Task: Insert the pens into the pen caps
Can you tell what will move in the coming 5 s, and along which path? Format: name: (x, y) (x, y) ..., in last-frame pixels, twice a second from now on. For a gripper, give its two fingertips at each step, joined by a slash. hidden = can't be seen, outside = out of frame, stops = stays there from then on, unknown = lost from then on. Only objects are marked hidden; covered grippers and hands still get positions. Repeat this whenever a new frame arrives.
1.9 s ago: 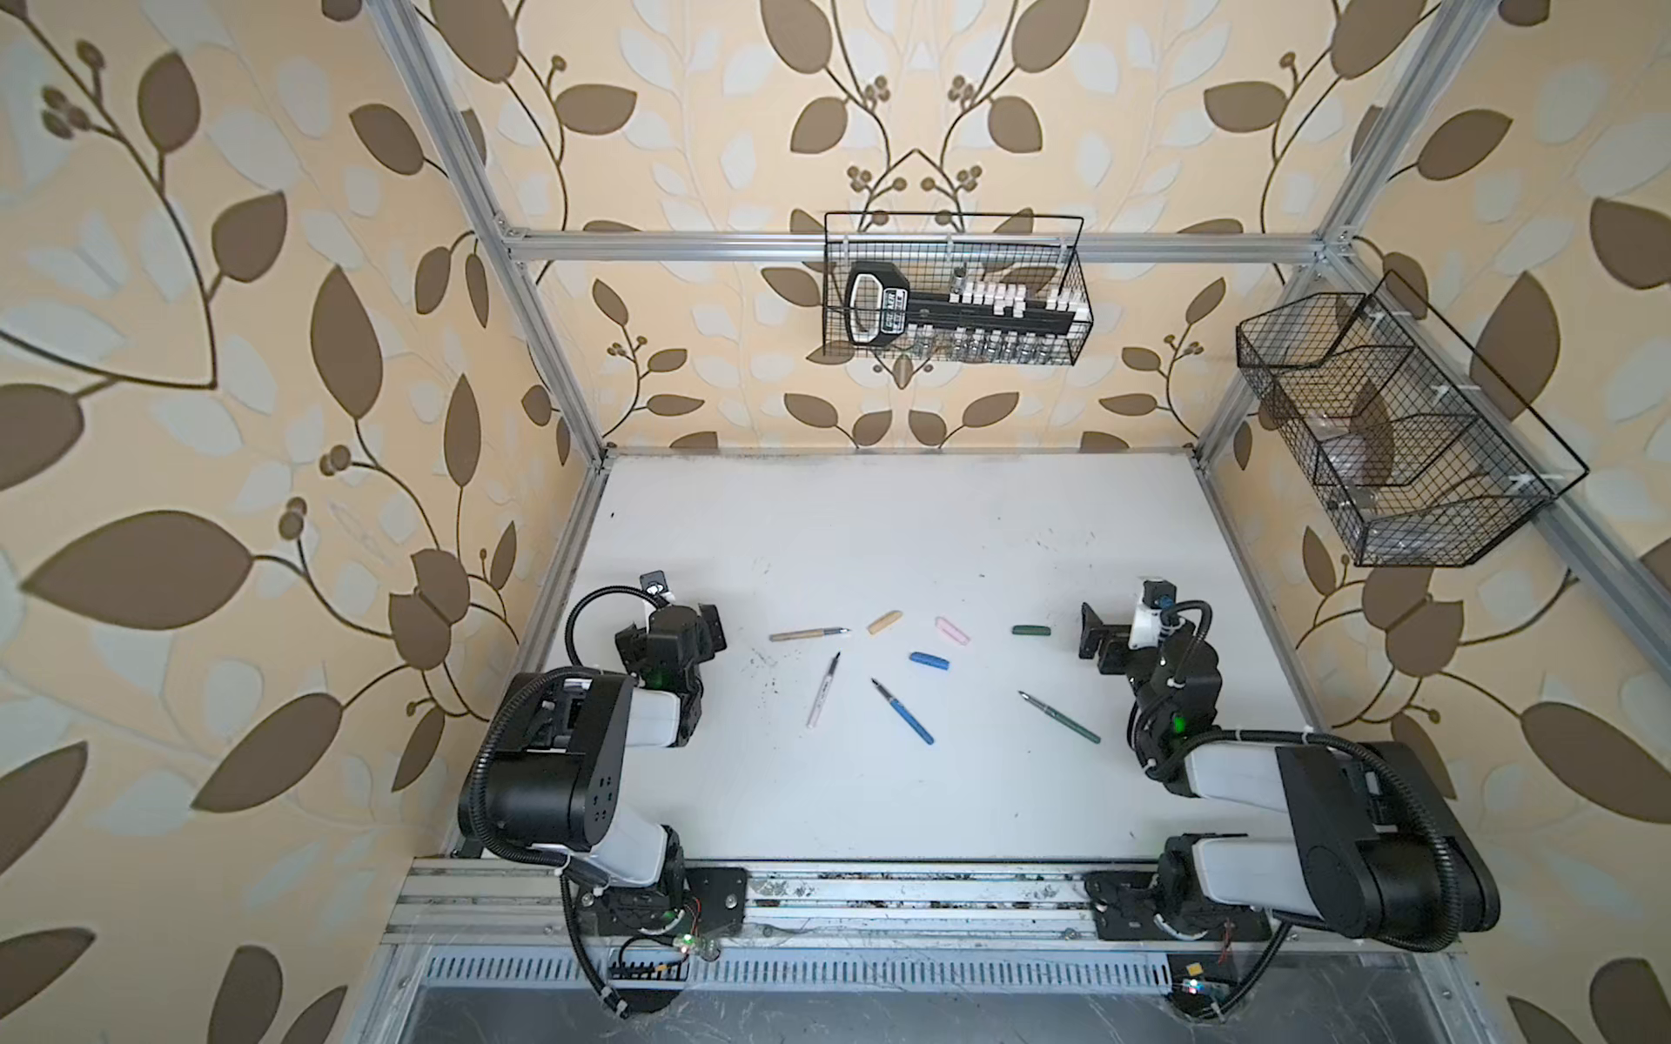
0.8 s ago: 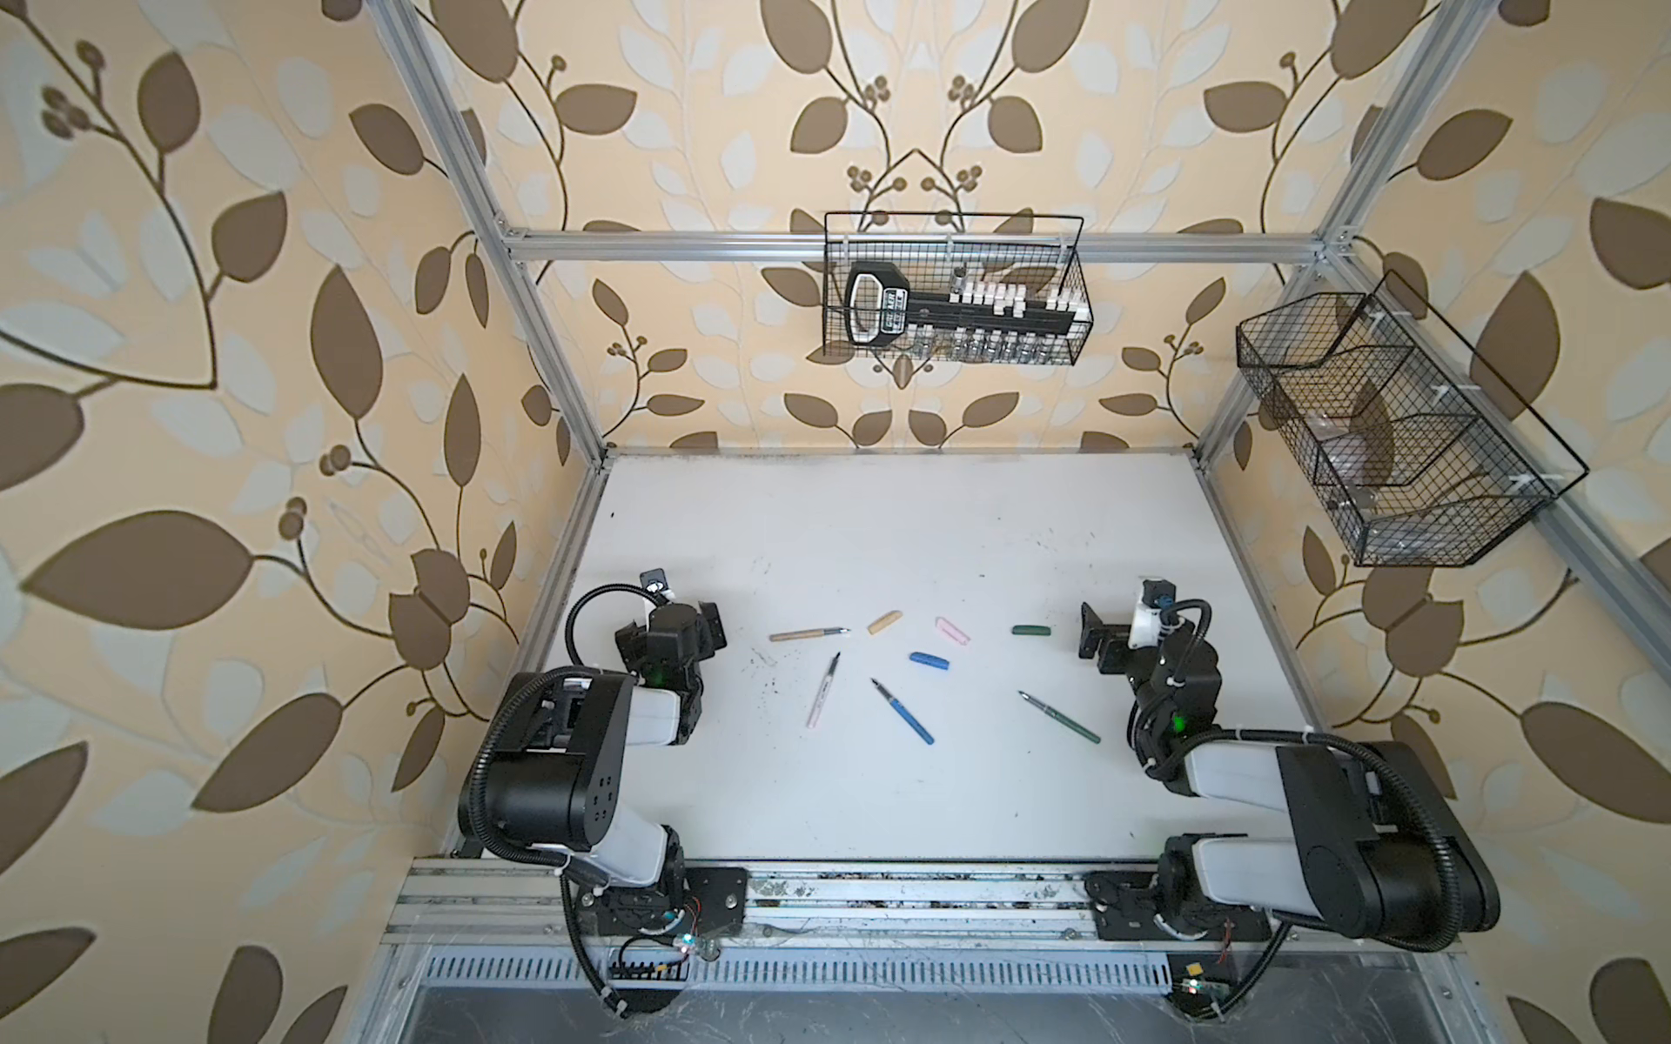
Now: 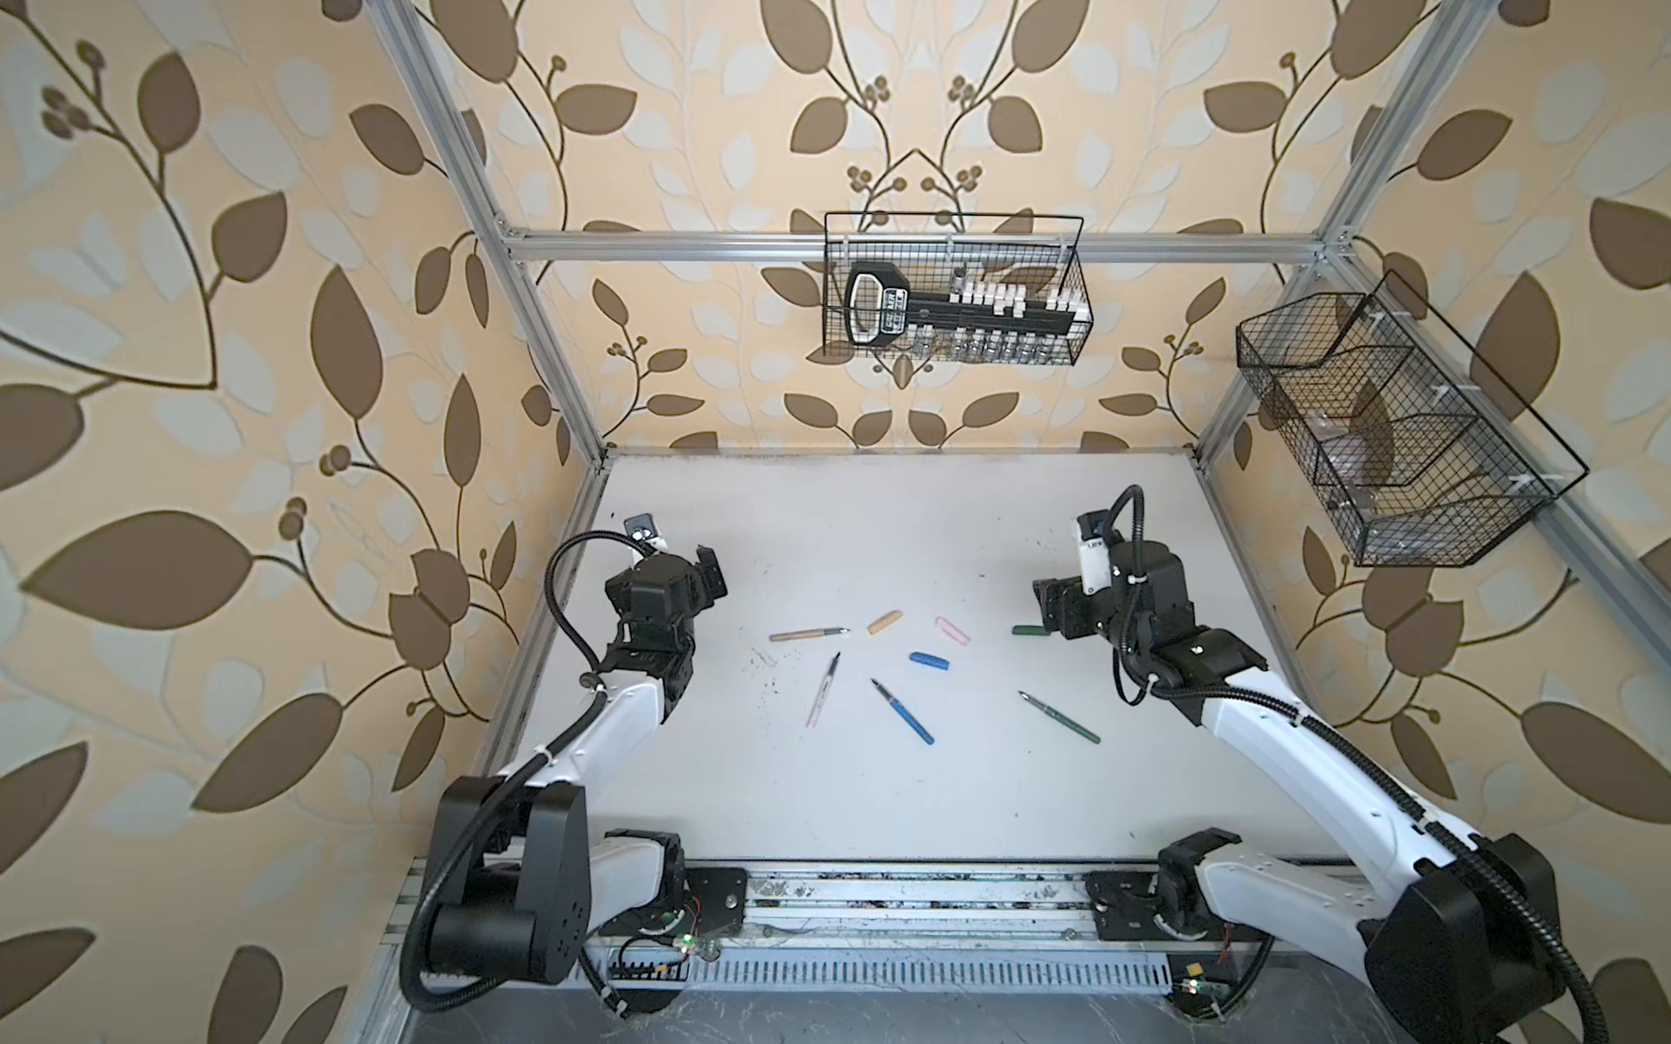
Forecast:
green pen: (1060, 715) (1060, 715) (1060, 715) (1060, 715) (1054, 722) (1048, 727) (1040, 723) (1034, 720) (1036, 720) (1032, 711) (997, 667)
left gripper: (619, 579)/(708, 551) (739, 598)/(773, 574) (760, 611)/(796, 595) (765, 616)/(802, 598) (771, 619)/(806, 601) (776, 621)/(810, 603) (776, 621)/(811, 604) (776, 621)/(812, 606) (776, 621)/(812, 606) (793, 627)/(828, 613) (857, 644)/(884, 637)
right gripper: (1037, 585)/(1089, 587) (1013, 692)/(1047, 676) (1021, 707)/(1055, 692) (1021, 715)/(1057, 699) (1027, 709)/(1056, 698) (1031, 704)/(1054, 697) (1030, 703)/(1049, 697) (1028, 703)/(1044, 698) (1024, 707)/(1040, 701) (1018, 698)/(1033, 693) (990, 651)/(1001, 646)

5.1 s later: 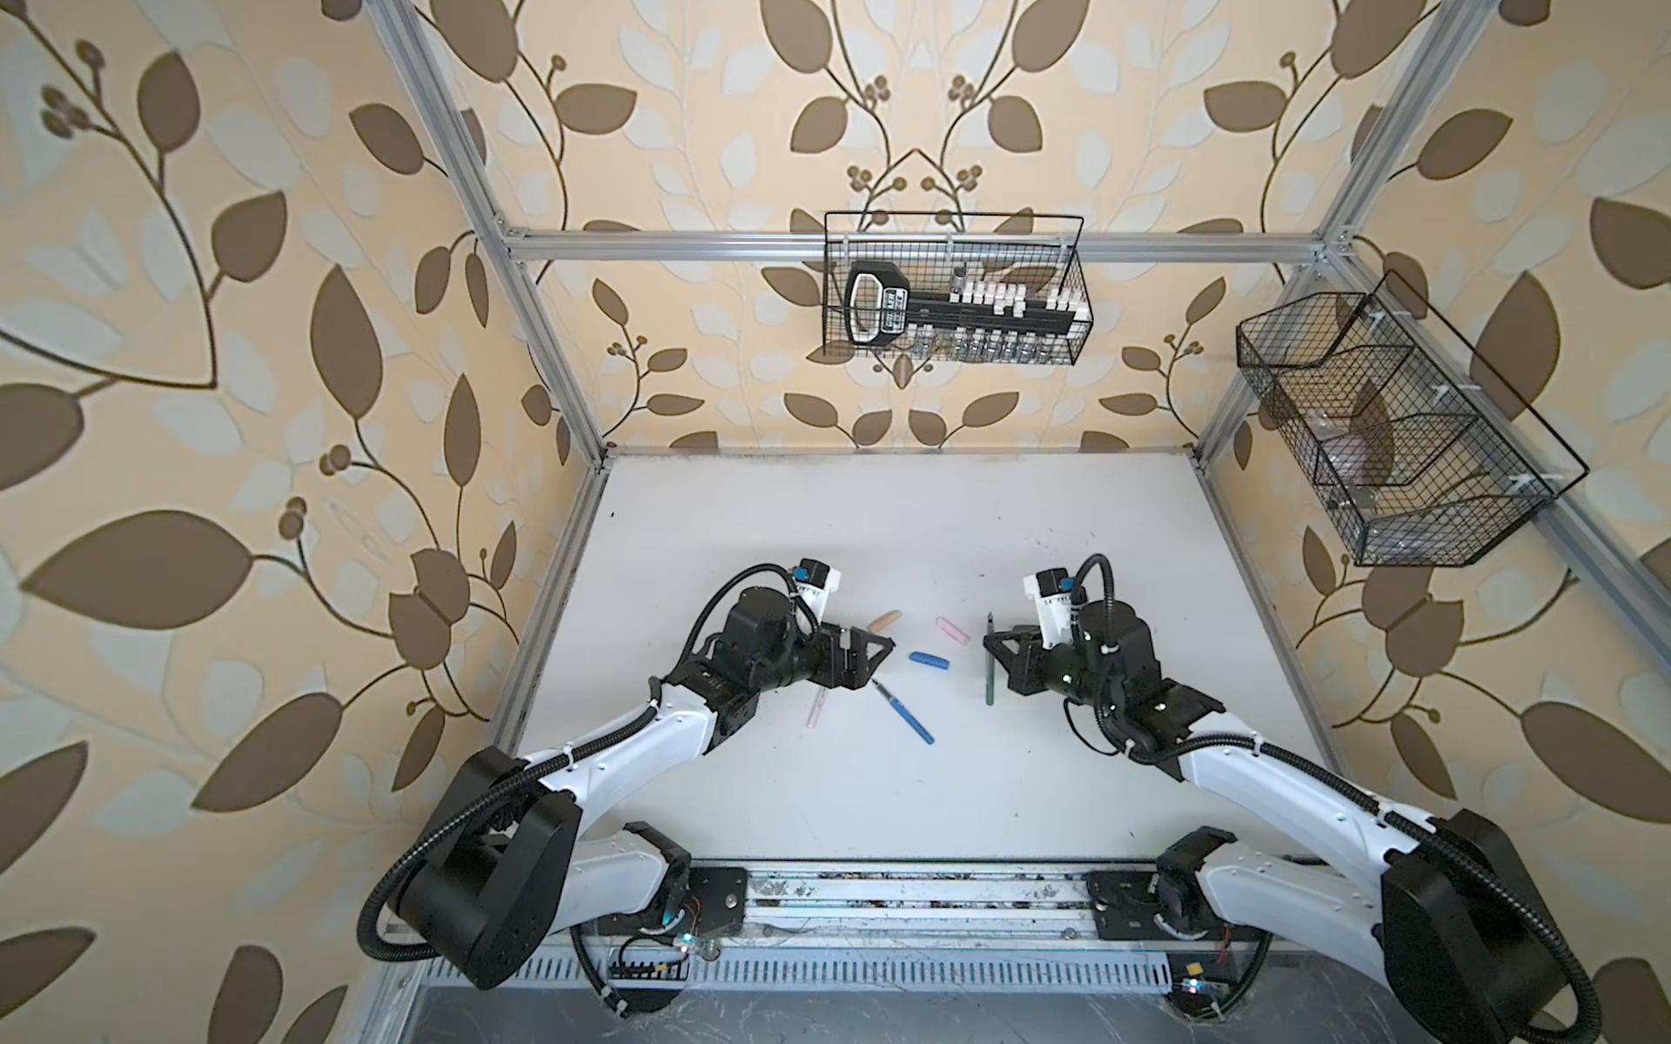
green pen: (990, 658) (969, 645) (948, 639) (939, 635) (937, 634) (939, 640) (943, 639) (945, 639) (944, 645) stops
left gripper: (869, 647)/(895, 642) (924, 658)/(948, 663) (932, 655)/(956, 666) (930, 653)/(953, 663) (930, 652)/(953, 663) (927, 652)/(949, 663) (931, 652)/(952, 663) (937, 655)/(958, 668) (934, 661)/(954, 676) (927, 663)/(945, 676) (923, 654)/(952, 678)
right gripper: (984, 642)/(995, 637) (969, 629)/(979, 621) (945, 626)/(956, 619) (936, 624)/(947, 616) (935, 622)/(945, 614) (939, 627)/(949, 620) (941, 626)/(952, 618) (943, 626)/(953, 619) (943, 634)/(954, 625) (932, 639)/(943, 629) (926, 633)/(936, 625)

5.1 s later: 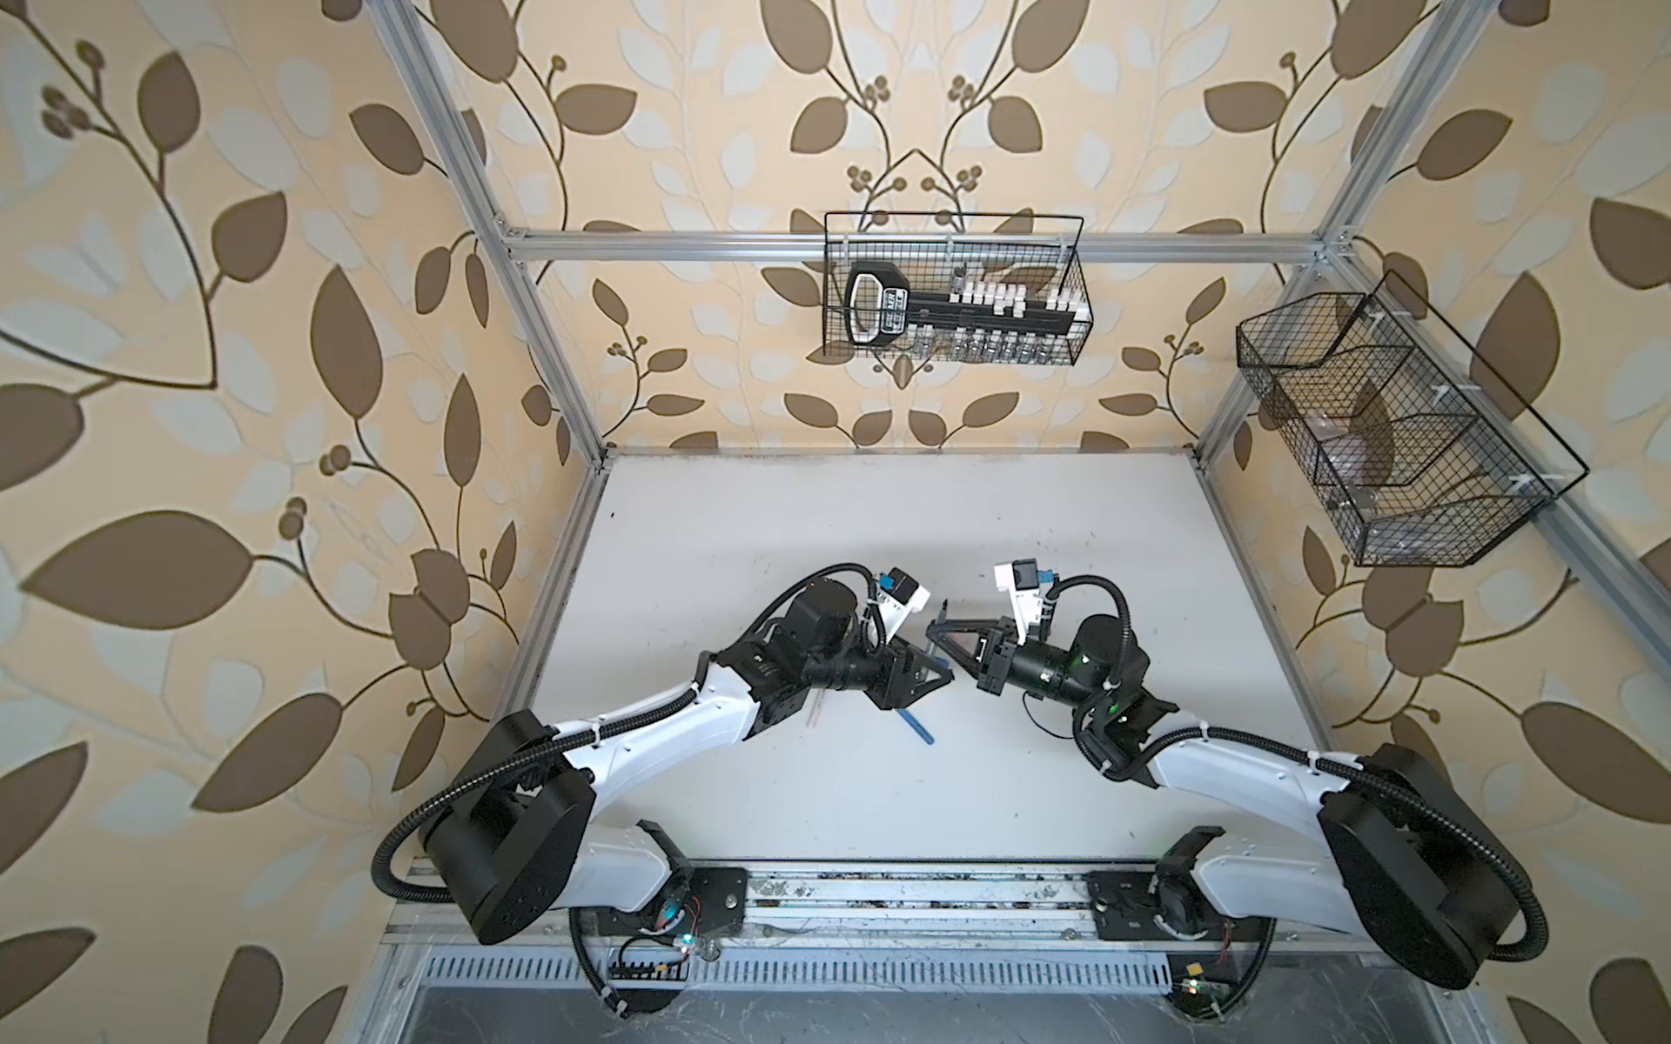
left gripper: (922, 652)/(953, 679) (930, 663)/(953, 681) (914, 663)/(930, 675) (903, 663)/(914, 671) stops
right gripper: (924, 632)/(935, 624) (932, 642)/(945, 629) (944, 641)/(962, 631) (952, 639)/(972, 631) (946, 637)/(965, 627) (951, 628)/(968, 620) (952, 632)/(968, 623) (948, 636)/(964, 626) (944, 634)/(962, 626) (929, 636)/(950, 631) (941, 655)/(962, 649)

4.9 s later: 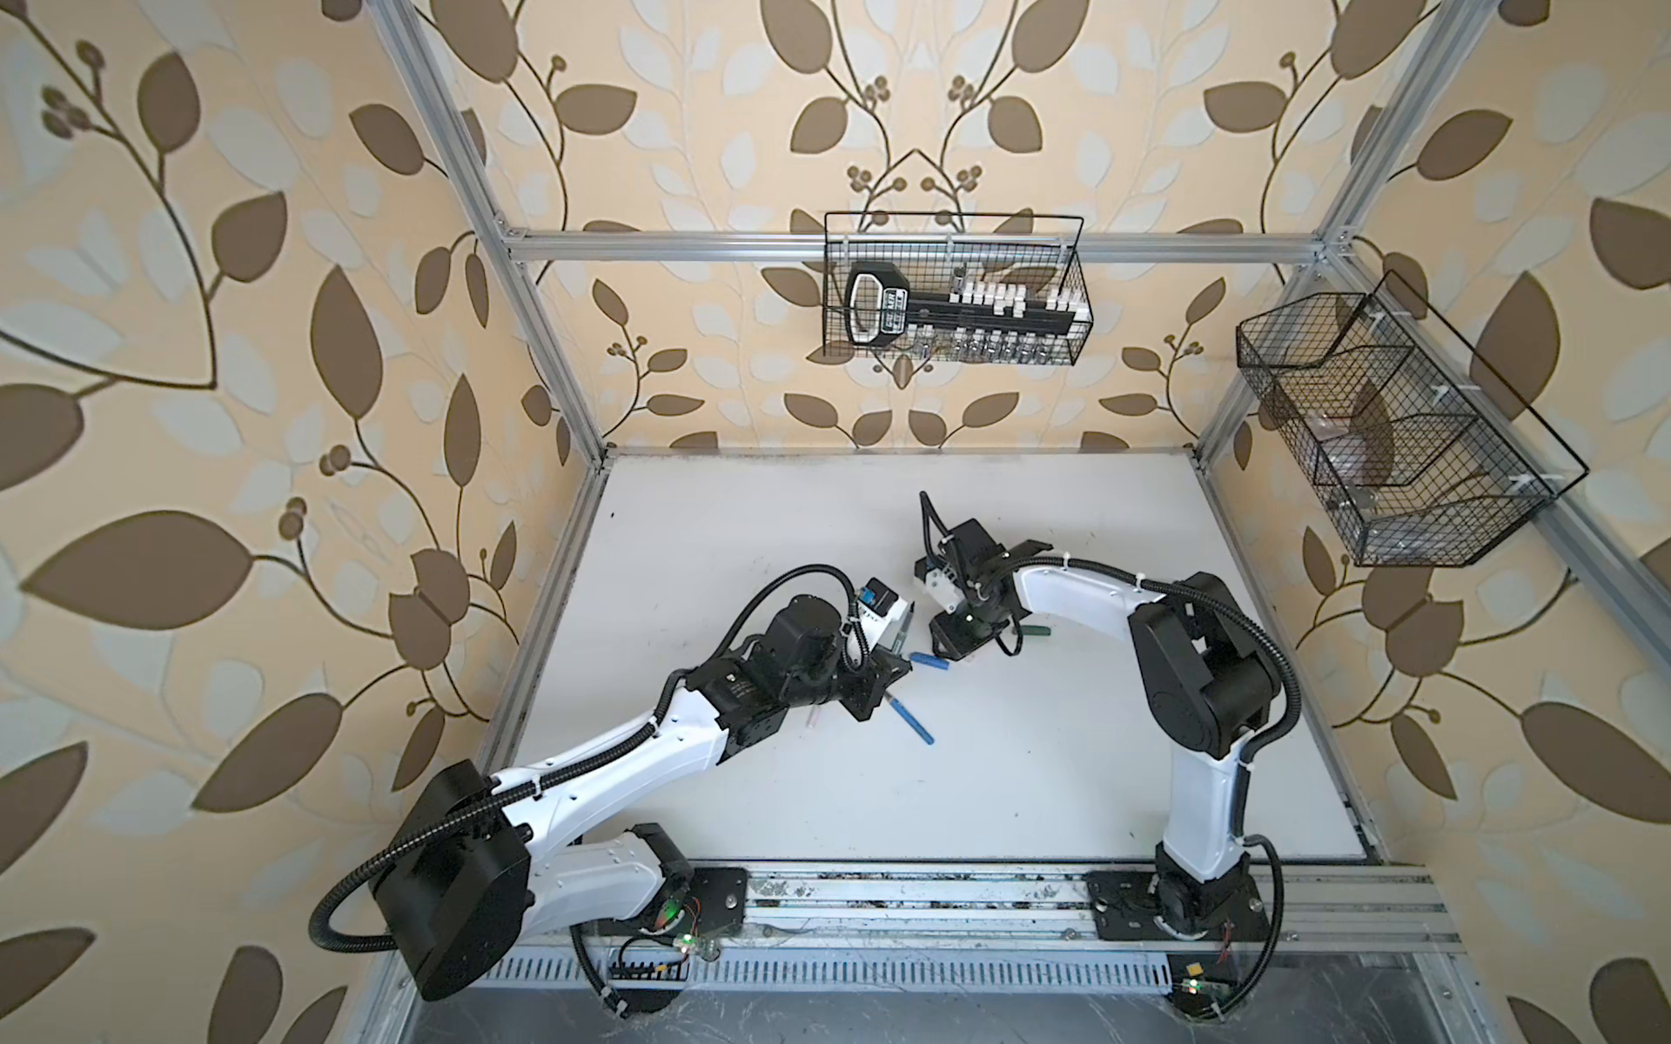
right gripper: (937, 652)/(958, 647) (956, 666)/(977, 658) (971, 661)/(992, 653) (972, 642)/(993, 636) (950, 624)/(971, 619) (937, 636)/(960, 631) (930, 638)/(955, 631) (930, 638)/(956, 631) (951, 638)/(977, 630) (968, 646)/(994, 638) (963, 650)/(989, 643)

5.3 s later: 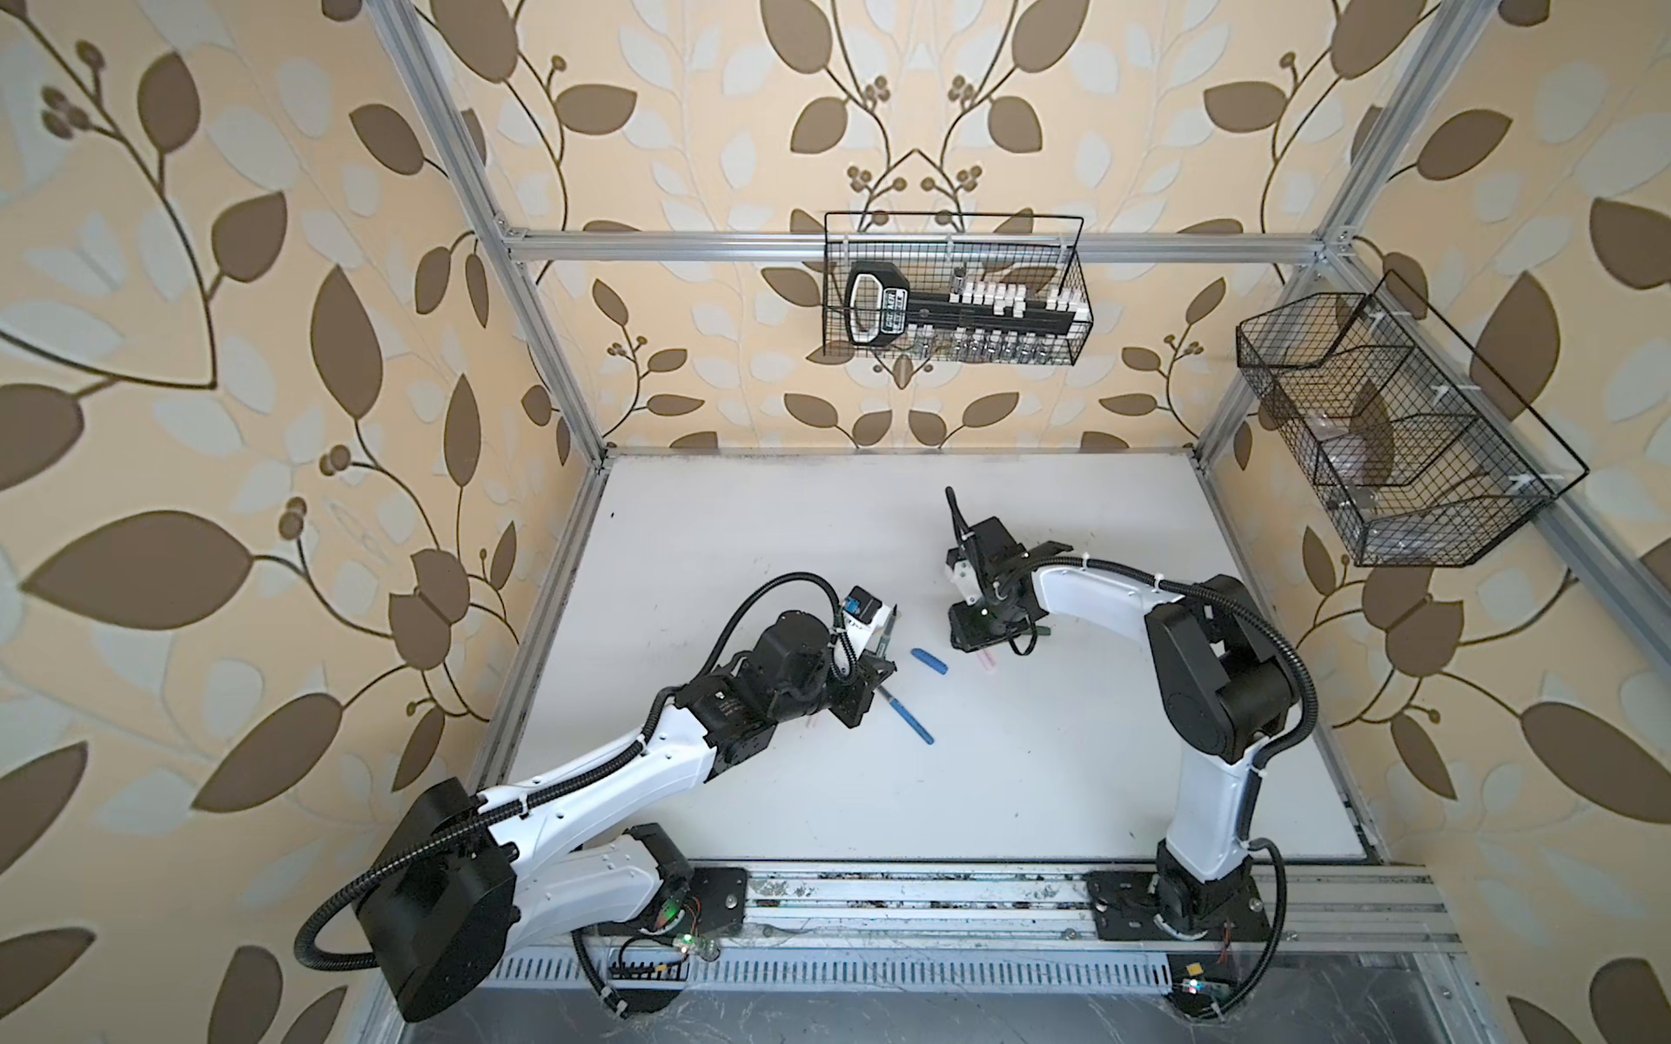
green pen: (882, 647) (882, 647) (882, 647) (882, 647) (882, 647) (889, 650) (903, 656) (916, 658) (915, 654) (923, 658) (935, 664)
left gripper: (885, 663)/(895, 668) (885, 663)/(895, 668) (885, 663)/(895, 668) (885, 663)/(895, 668) (885, 663)/(895, 668) (891, 666)/(902, 671) (905, 671)/(915, 677) (916, 673)/(926, 678) (915, 670)/(925, 675) (921, 674)/(932, 679) (934, 680)/(944, 685)
right gripper: (956, 647)/(982, 642) (955, 671)/(981, 665) (966, 705)/(992, 697) (971, 690)/(996, 682) (975, 675)/(999, 667) (978, 670)/(1000, 663) (983, 671)/(1003, 665) (994, 678)/(1010, 670) (1000, 677)/(1012, 669) (1001, 657)/(1012, 649) (996, 627)/(1005, 620)

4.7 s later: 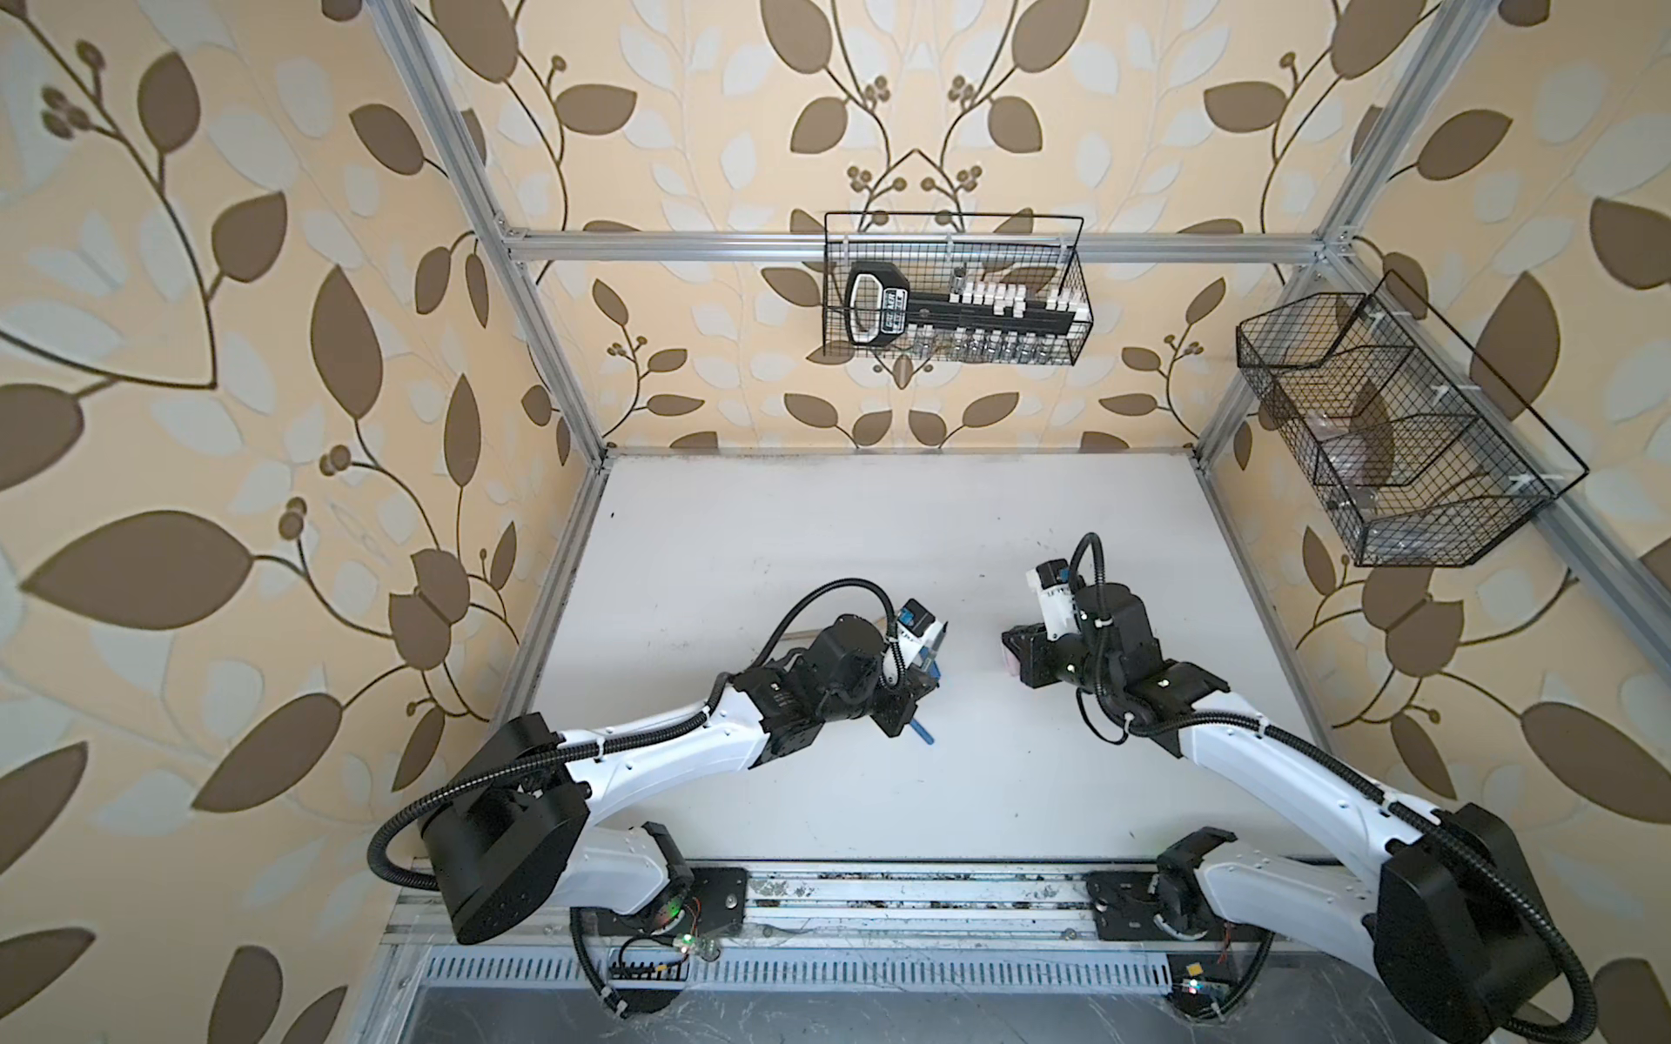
pink pen cap: (1005, 655) (995, 629) (1000, 603) (998, 599) (995, 596) (995, 595) (988, 602) (987, 605) stops
left gripper: (927, 679)/(937, 684) (940, 681)/(950, 686) (948, 684)/(958, 689) stops
right gripper: (1000, 642)/(1010, 634) (992, 613)/(1000, 608) (1003, 585)/(1010, 579) (1001, 581)/(1009, 576) (1000, 578)/(1008, 572) (1000, 577)/(1008, 572) (993, 584)/(1001, 576) (994, 585)/(1002, 579) (991, 589)/(999, 583) stops

